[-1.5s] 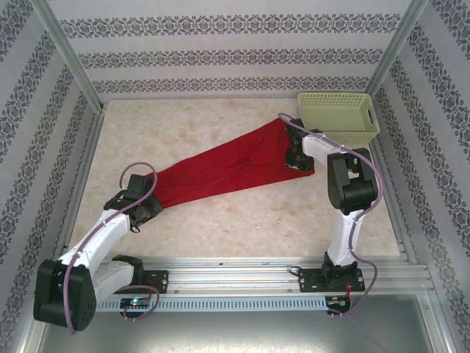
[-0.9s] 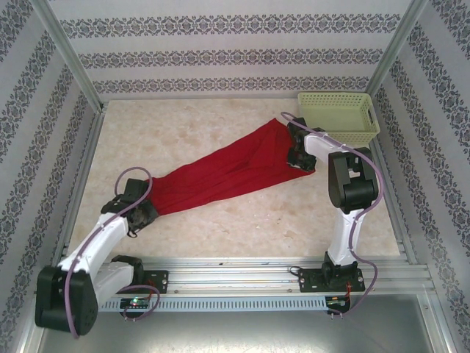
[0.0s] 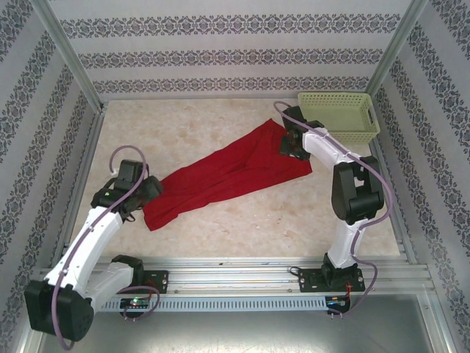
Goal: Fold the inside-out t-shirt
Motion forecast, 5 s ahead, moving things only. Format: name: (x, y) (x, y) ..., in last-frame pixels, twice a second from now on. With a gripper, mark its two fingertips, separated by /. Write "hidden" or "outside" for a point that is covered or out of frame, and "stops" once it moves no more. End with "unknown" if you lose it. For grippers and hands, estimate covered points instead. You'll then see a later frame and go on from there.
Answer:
red t-shirt: (229, 172) (229, 174) (229, 176) (229, 177) (226, 178) (224, 178) (222, 179) (224, 182) (232, 186) stops
robot's left gripper: (141, 196)/(155, 187) (149, 206)/(159, 198) (140, 193)/(151, 181) (145, 186)/(161, 174) (145, 194)/(160, 181) (141, 192)/(156, 178) (139, 193)/(154, 179) (139, 197)/(154, 183) (135, 204)/(153, 192) (141, 207)/(159, 197) (141, 209)/(159, 200)
robot's right gripper: (287, 152)/(300, 155) (277, 160)/(290, 163) (280, 180)/(294, 186) (287, 158)/(309, 168) (284, 163)/(305, 173) (276, 165)/(294, 172) (274, 167)/(280, 169) (283, 169)/(283, 169) (298, 170)/(298, 170) (300, 167)/(300, 167) (281, 161)/(281, 161)

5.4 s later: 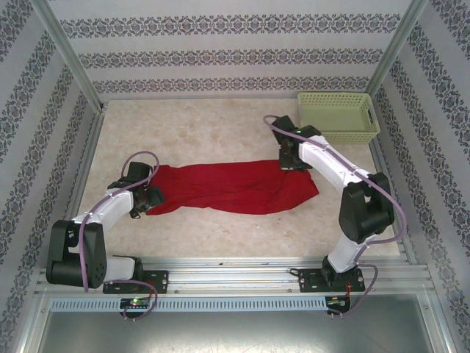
red t-shirt: (235, 186) (243, 190) (245, 190) (238, 187) (238, 188) (250, 184) (242, 184) (229, 185) (215, 187) stops
robot's left gripper: (140, 209)/(158, 200) (141, 209)/(157, 201) (153, 195)/(170, 189) (149, 207)/(167, 202) (147, 205)/(165, 198) (148, 201)/(164, 196) (171, 205)/(184, 201) (172, 205)/(181, 202) (172, 206)/(180, 203) (169, 209)/(177, 206) (173, 203)/(184, 200)
robot's right gripper: (297, 165)/(297, 165) (300, 174)/(316, 178) (293, 186)/(315, 197) (272, 182)/(289, 187) (284, 183)/(284, 183) (299, 170)/(300, 170) (282, 154)/(283, 154) (236, 164)/(237, 164) (212, 170)/(214, 169) (193, 168)/(206, 167) (208, 158)/(223, 157)

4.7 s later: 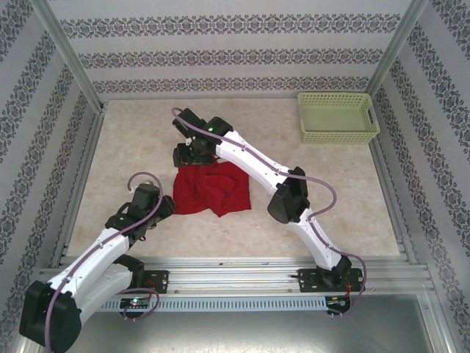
red t-shirt: (212, 188) (214, 186) (216, 185) (223, 188) (227, 190) (226, 190) (225, 187) (223, 184) stops
robot's left gripper: (161, 208)/(170, 203) (195, 193)/(208, 193) (188, 201)/(196, 199) (193, 183)/(202, 182) (200, 183)/(216, 185) (206, 191)/(210, 191) (187, 169)/(188, 169) (176, 166)/(183, 162) (173, 160)/(187, 155) (182, 160)/(190, 158) (194, 143)/(194, 143)
robot's right gripper: (181, 163)/(195, 162) (240, 157)/(251, 159) (235, 170)/(241, 171) (239, 201)/(246, 203) (254, 183)/(268, 186) (246, 178)/(259, 180) (244, 154)/(245, 154) (232, 135)/(234, 135) (235, 134)/(246, 134) (233, 141)/(246, 141) (237, 139)/(239, 139)

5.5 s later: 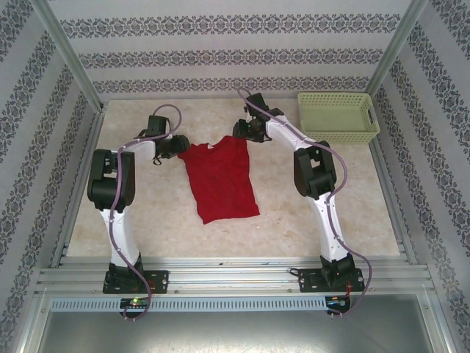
red t-shirt: (221, 180) (221, 180) (221, 180) (222, 188) (221, 175) (217, 146) (223, 195) (221, 192) (224, 187) (229, 189) (231, 190)
robot's left gripper: (178, 149)/(187, 145) (177, 160)/(191, 152) (196, 177)/(207, 171) (203, 179)/(207, 177) (201, 171)/(202, 170) (192, 117)/(192, 116) (206, 202)/(207, 202) (200, 192)/(201, 192) (198, 182)/(200, 182) (197, 183)/(206, 181) (205, 191)/(214, 188)
robot's right gripper: (237, 135)/(247, 137) (239, 151)/(259, 155) (227, 157)/(245, 162) (228, 168)/(231, 169) (232, 162)/(233, 162) (227, 103)/(228, 103) (238, 190)/(238, 191) (235, 178)/(235, 179) (238, 170)/(238, 170) stops

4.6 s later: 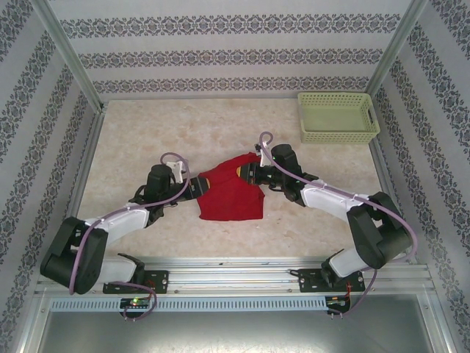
red t-shirt: (231, 190) (231, 190) (225, 186) (218, 180) (213, 177) (214, 184) (216, 190) (217, 178) (217, 178) (218, 172) (214, 165)
robot's left gripper: (200, 185)/(209, 183) (209, 189)/(215, 186) (213, 176)/(214, 176) (198, 139)/(199, 139) (198, 169)/(198, 169) (195, 188)/(196, 188) (196, 179)/(198, 179) (182, 170)/(196, 165) (184, 158)/(196, 151) (198, 145)/(199, 144) (193, 134)/(195, 132)
robot's right gripper: (238, 170)/(239, 171) (235, 172)/(236, 172) (238, 163)/(238, 163) (224, 121)/(225, 121) (225, 159)/(226, 159) (225, 173)/(226, 173) (221, 164)/(222, 164) (228, 152)/(243, 154) (232, 140)/(245, 145) (233, 136)/(233, 136) (233, 130)/(234, 130)

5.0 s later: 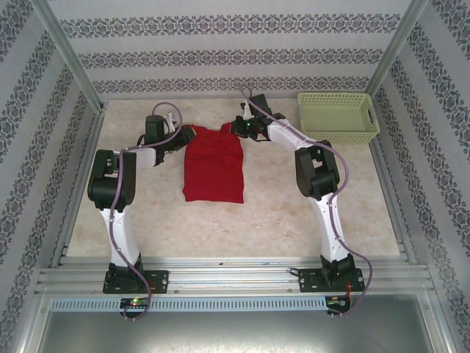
red t-shirt: (214, 165) (214, 165) (214, 165) (214, 168) (215, 172) (215, 177) (215, 181) (217, 168) (217, 162) (214, 153) (216, 155)
robot's left gripper: (193, 133)/(194, 132) (174, 143)/(187, 135) (181, 166)/(192, 159) (197, 168)/(203, 164) (199, 168)/(200, 167) (189, 161)/(189, 161) (187, 173)/(187, 173) (194, 163)/(194, 163) (195, 152)/(195, 152) (192, 142)/(193, 142) (194, 176)/(194, 175)
robot's right gripper: (233, 131)/(233, 131) (239, 135)/(256, 141) (233, 157)/(249, 163) (230, 159)/(242, 164) (232, 168)/(233, 168) (234, 154)/(234, 154) (232, 170)/(233, 170) (231, 151)/(231, 150) (233, 145)/(233, 145) (231, 135)/(231, 135) (232, 164)/(232, 164)

